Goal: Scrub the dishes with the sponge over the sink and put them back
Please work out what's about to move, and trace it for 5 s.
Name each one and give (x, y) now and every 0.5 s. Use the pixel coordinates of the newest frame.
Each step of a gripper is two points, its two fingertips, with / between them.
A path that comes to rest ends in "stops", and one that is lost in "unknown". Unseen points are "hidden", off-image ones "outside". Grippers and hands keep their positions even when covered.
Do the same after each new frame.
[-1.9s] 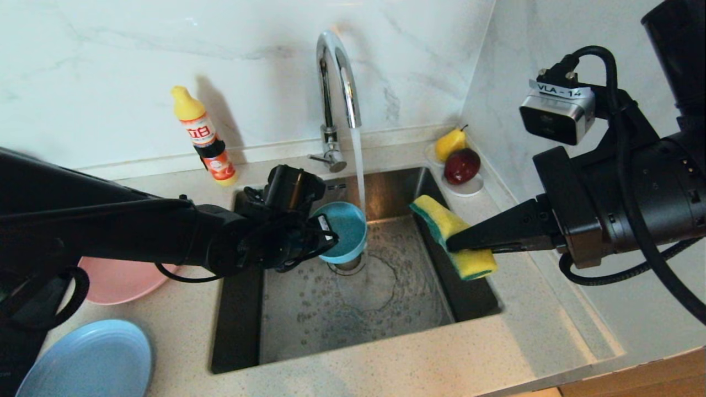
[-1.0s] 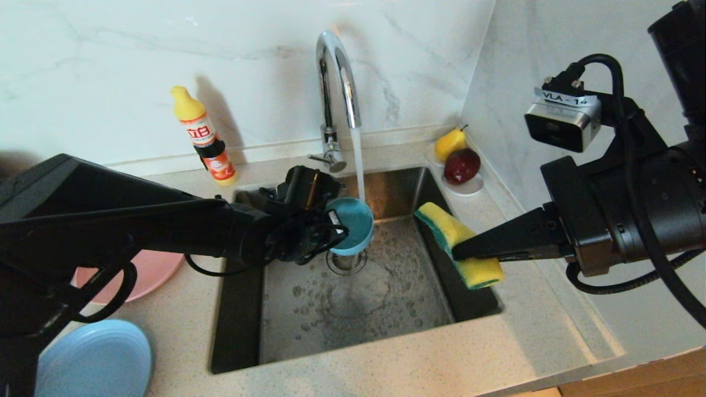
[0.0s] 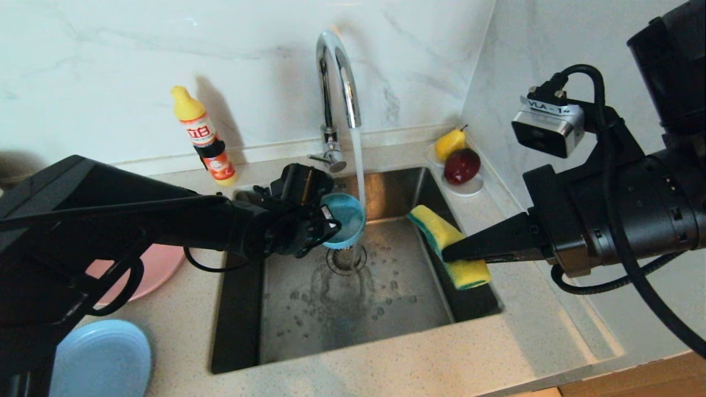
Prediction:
teal bowl: (338, 221) (338, 216) (339, 216) (329, 213) (312, 201) (294, 164) (279, 126) (259, 94) (249, 85) (243, 108) (216, 148)
yellow and green sponge: (449, 247) (450, 253) (451, 256) (451, 256) (452, 255) (453, 254) (453, 251) (456, 251) (457, 251) (458, 253) (462, 255)
robot's left gripper: (313, 227)/(315, 226) (316, 223)/(317, 222) (317, 223)/(318, 222) (316, 228)/(317, 227) (285, 205)/(287, 204) (263, 158)/(265, 157) (250, 122)/(252, 121) (227, 81)/(230, 81) (210, 67)/(213, 67) (224, 111)/(226, 111) (192, 138)/(195, 138)
robot's right gripper: (443, 262)/(444, 262) (444, 268)/(445, 269) (445, 270)/(445, 271) (445, 271)/(446, 272) (445, 269)/(446, 269) (447, 268)/(448, 269) (447, 264)/(448, 264) (451, 265)/(452, 265) (451, 266)/(452, 266) (453, 267)/(454, 267) (457, 270)/(458, 270)

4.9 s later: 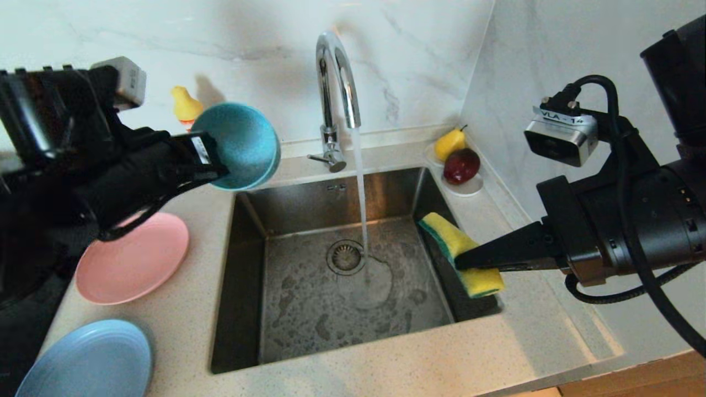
teal bowl: (235, 147) (98, 160) (15, 190) (1, 217) hidden hidden hidden hidden hidden hidden hidden
yellow and green sponge: (461, 255) (464, 255) (465, 262) (466, 268) (466, 269) (467, 270) (467, 271) (468, 274) (468, 275) stops
robot's left gripper: (204, 140)/(207, 140) (58, 184)/(61, 182) outside outside outside outside outside outside outside outside outside
robot's right gripper: (456, 269)/(457, 270) (459, 269)/(459, 270) (458, 276)/(459, 276) (461, 284)/(462, 284) (461, 284)/(462, 284) (462, 284)/(463, 285) (461, 284)/(462, 284) (463, 289)/(464, 290) (463, 289)/(464, 289) (467, 290)/(467, 290) (468, 294)/(469, 294)

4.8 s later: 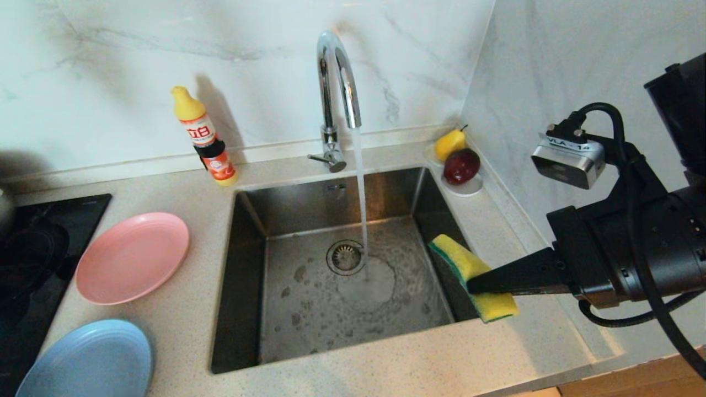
yellow and green sponge: (473, 278) (469, 280) (466, 281) (463, 282) (462, 283) (463, 287) (465, 289) (466, 291) (466, 294) (466, 292) (471, 294)
robot's left gripper: outside outside/(5, 331) (15, 335)/(46, 302) (30, 342)/(64, 299) (46, 335)/(72, 288) (51, 325)/(76, 279) (67, 309)/(88, 265) (70, 305)/(92, 263) (77, 305)/(98, 264) (70, 296)/(100, 255) (86, 287)/(124, 252)
robot's right gripper: (469, 293)/(470, 293) (465, 295)/(466, 295) (461, 297)/(462, 297) (459, 299)/(460, 299) (457, 298)/(458, 298) (460, 303)/(461, 303) (461, 305)/(462, 306) (461, 307)/(462, 307) (462, 310)/(463, 310) (461, 308)/(462, 308) (467, 309)/(468, 309)

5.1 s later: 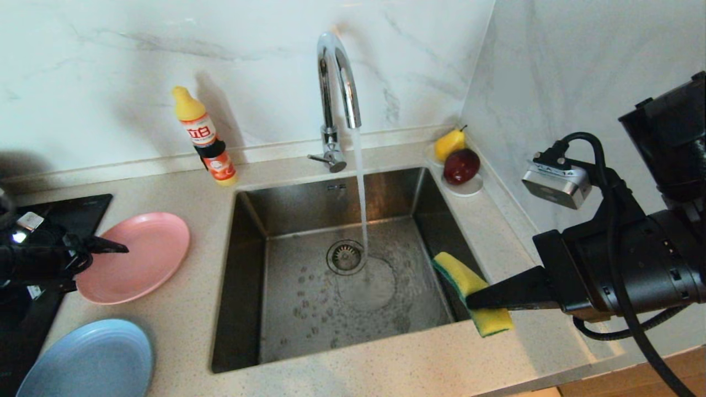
pink plate: (132, 258) (133, 258) (134, 258) (135, 258) (135, 258) (135, 258) (133, 254) (126, 245) (116, 232) (107, 219) (104, 216)
robot's left gripper: (87, 286)/(125, 250) (78, 281)/(123, 249) (77, 283)/(126, 256) (85, 282)/(135, 258) (85, 280)/(138, 257) (90, 277)/(130, 260) (95, 272)/(106, 268) (75, 270)/(84, 266) (62, 246)/(63, 246) (54, 237)/(55, 236) (60, 235)/(61, 234)

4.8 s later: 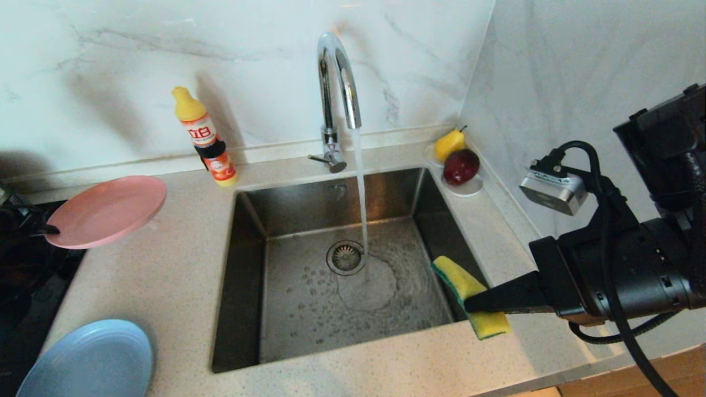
pink plate: (106, 212) (101, 222) (95, 232) (93, 242) stops
robot's left gripper: (54, 234)/(55, 234) (62, 237)/(62, 236) (55, 256)/(56, 255) (39, 270)/(43, 265) (35, 293)/(59, 265) (31, 291)/(55, 252) (22, 284)/(46, 239) (30, 288)/(51, 242) (39, 289)/(57, 243) (41, 287)/(56, 242) (43, 282)/(54, 249)

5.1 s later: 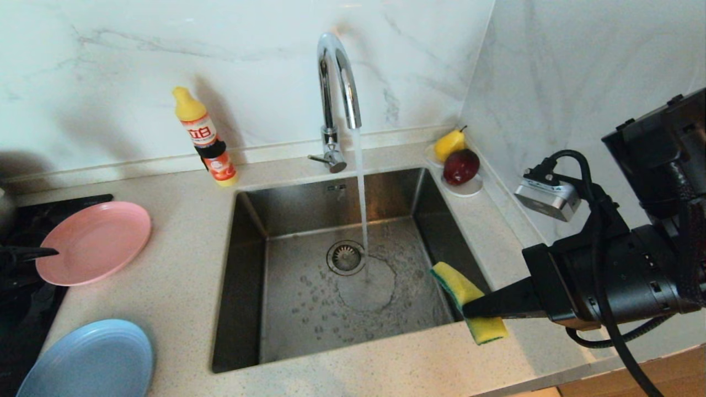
pink plate: (94, 244) (93, 238) (90, 236) (85, 246) (86, 247) (87, 247) (87, 247) (87, 247) (88, 244) (84, 224) (95, 180)
robot's left gripper: (45, 279)/(54, 253) (50, 268)/(50, 267) (41, 268)/(41, 267) (31, 284)/(36, 277) (26, 296)/(47, 267) (19, 299)/(53, 264) (19, 298)/(64, 264) (33, 289)/(59, 269) (43, 276)/(46, 275) (35, 258)/(35, 258) (37, 202)/(38, 202)

